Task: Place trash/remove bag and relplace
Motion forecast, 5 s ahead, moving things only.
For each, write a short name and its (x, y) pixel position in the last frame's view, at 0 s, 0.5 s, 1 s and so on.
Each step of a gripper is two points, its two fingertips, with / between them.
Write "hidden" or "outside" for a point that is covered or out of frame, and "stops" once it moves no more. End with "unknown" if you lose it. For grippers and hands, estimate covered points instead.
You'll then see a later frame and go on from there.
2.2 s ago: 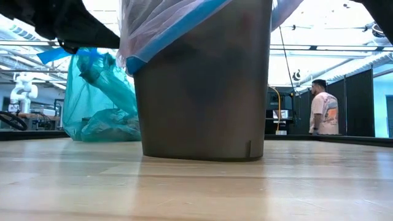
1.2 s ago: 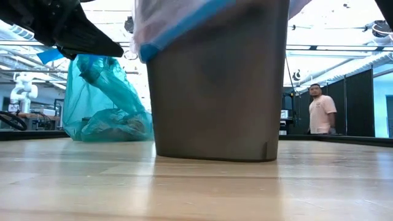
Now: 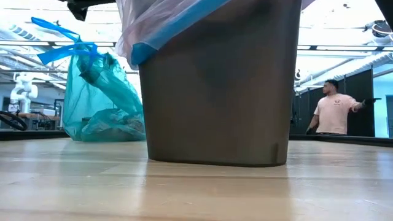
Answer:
dark grey trash bin: (218, 77) (219, 77) (225, 77) (233, 78) (236, 80) (236, 80) (237, 81) (237, 82) stops
pale pink bag with blue hem: (183, 18) (182, 18) (180, 18) (173, 18) (160, 16) (152, 16) (146, 16) (140, 16) (136, 15) (136, 16) (139, 18)
left gripper: (138, 0)/(135, 0) outside (161, 12)/(158, 10) (170, 25)/(167, 22) stops

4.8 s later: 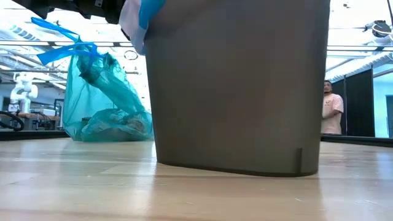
dark grey trash bin: (238, 84) (240, 84) (244, 85) (246, 85) (246, 85) (249, 86) (252, 86) (252, 86) (258, 87) (268, 88) (266, 88)
pale pink bag with blue hem: (140, 18) (137, 18) (139, 18) (142, 17) (141, 14) (142, 13) (145, 16) (145, 15) (149, 16) (156, 17) (155, 14)

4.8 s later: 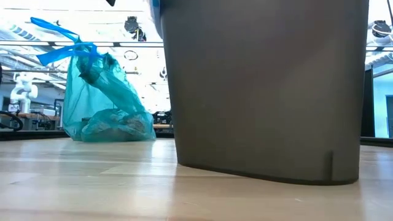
dark grey trash bin: (266, 88) (266, 88) (265, 88) (265, 88) (265, 88) (252, 86) (248, 85) (248, 85) (248, 85) (248, 85) (244, 85)
pale pink bag with blue hem: (155, 15) (154, 14) (154, 11) (154, 6) (154, 7) (146, 12) (143, 14) (143, 10) (143, 20) (142, 20) (139, 21)

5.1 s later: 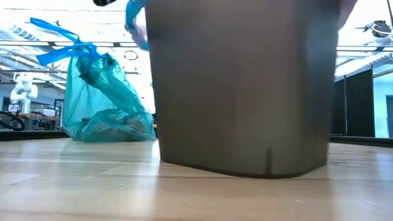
dark grey trash bin: (243, 85) (219, 80) (219, 76) (224, 76) (225, 75) (224, 74) (225, 74) (225, 74) (221, 74) (206, 75) (207, 75)
pale pink bag with blue hem: (138, 21) (227, 15) (227, 23) (227, 28) (227, 30) (229, 41) (232, 48) (231, 48) (224, 46) (198, 41) (199, 40)
left gripper: outside (144, 3)/(142, 1) (155, 44)/(154, 41) (164, 65)/(162, 63) (169, 62)/(167, 59) (169, 62)/(167, 59) (173, 54)/(167, 52) (185, 48)/(176, 47) (195, 72)/(187, 70) (178, 79)/(172, 77) (176, 60)/(169, 58)
right gripper: outside (296, 29)/(299, 31) (297, 36)/(301, 38) (316, 30)/(320, 32) (314, 17)/(319, 18) (270, 26)/(279, 27) outside outside (306, 25)/(310, 25) (287, 53)/(292, 55) outside

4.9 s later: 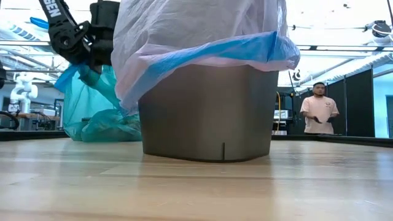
dark grey trash bin: (206, 75) (208, 75) (209, 75) (209, 75) (209, 75) (206, 76) (196, 77) (183, 78) (171, 79) (158, 80) (146, 80)
pale pink bag with blue hem: (198, 41) (200, 40) (201, 39) (201, 39) (201, 39) (195, 36) (175, 32) (149, 30) (141, 28) (136, 27) (132, 26)
teal bag with blue drawstring: (104, 102) (103, 101) (102, 99) (92, 98) stops
left gripper: (178, 64)/(172, 63) (166, 43)/(160, 42) (169, 3)/(160, 1) outside (150, 21)/(146, 18) (143, 23)/(140, 20) outside outside outside outside outside
right gripper: outside outside (264, 21)/(270, 23) (259, 45)/(265, 46) (258, 48)/(262, 50) (262, 39)/(265, 41) (268, 26)/(271, 27) (275, 12)/(278, 14) (279, 7)/(283, 10) (283, 5)/(287, 8) (287, 3)/(291, 6)

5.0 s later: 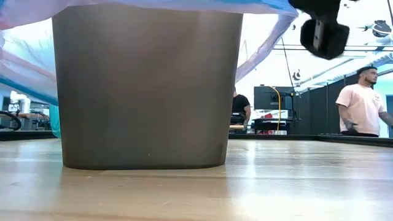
dark grey trash bin: (146, 80) (146, 80) (146, 80) (146, 80) (146, 80) (146, 80) (154, 79) (184, 75) (189, 74) (188, 74) (183, 74)
pale pink bag with blue hem: (132, 26) (135, 32) (136, 37) (135, 37) (135, 37) (135, 37) (143, 37) (172, 43) (186, 49) (185, 49) (179, 47)
right gripper: (287, 3)/(291, 6) (277, 68)/(280, 71) (269, 114)/(273, 118) (255, 16)/(260, 18) outside outside outside outside outside outside outside

